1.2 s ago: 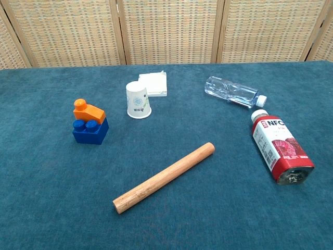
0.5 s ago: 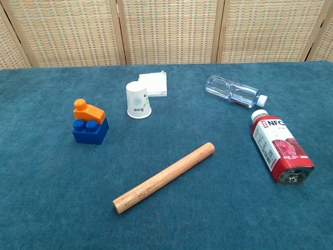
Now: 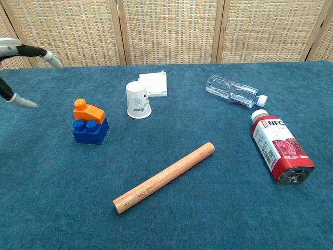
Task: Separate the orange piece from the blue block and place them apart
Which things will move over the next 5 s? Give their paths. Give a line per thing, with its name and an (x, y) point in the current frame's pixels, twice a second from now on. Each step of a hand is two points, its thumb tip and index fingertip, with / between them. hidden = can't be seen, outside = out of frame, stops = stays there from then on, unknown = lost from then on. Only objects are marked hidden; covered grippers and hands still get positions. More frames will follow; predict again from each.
orange toy block: (89, 113) (89, 113) (89, 113) (88, 103) (81, 63) (99, 21) (158, 7) (179, 12) (185, 18) (183, 20) (175, 16)
blue toy block: (91, 130) (91, 130) (91, 130) (91, 122) (94, 82) (121, 24) (182, 2) (201, 7) (205, 11) (205, 7) (213, 1)
left robot hand: (36, 106)/(61, 67) (64, 108)/(81, 83) (75, 115)/(86, 97) (80, 110)/(85, 96) (76, 72)/(76, 59) (95, 21)/(97, 18) (157, 1)/(156, 9) (179, 6)/(175, 16) (183, 12)/(178, 22) (184, 17)/(177, 26) (175, 18)/(170, 22)
right robot hand: outside outside outside outside outside outside outside outside (222, 29)/(221, 0) (215, 14)/(206, 0) (225, 0)/(216, 0)

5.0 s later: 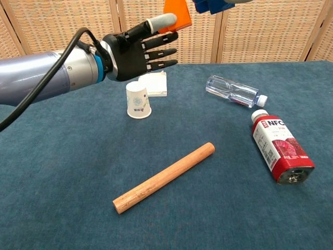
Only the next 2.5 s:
orange toy block: (175, 16) (108, 2) (61, 63) (69, 95) (107, 105) (107, 105)
blue toy block: (213, 1) (244, 17) (239, 89) (236, 113) (236, 126) (236, 126)
left robot hand: (175, 18)/(170, 22) (106, 4)/(102, 6) (56, 70)/(57, 55) (35, 94)/(38, 68) (29, 94)/(34, 47) outside
right robot hand: (225, 0)/(216, 0) (258, 28)/(243, 0) (252, 99)/(236, 71) (256, 97)/(231, 46) (267, 77)/(243, 7) outside

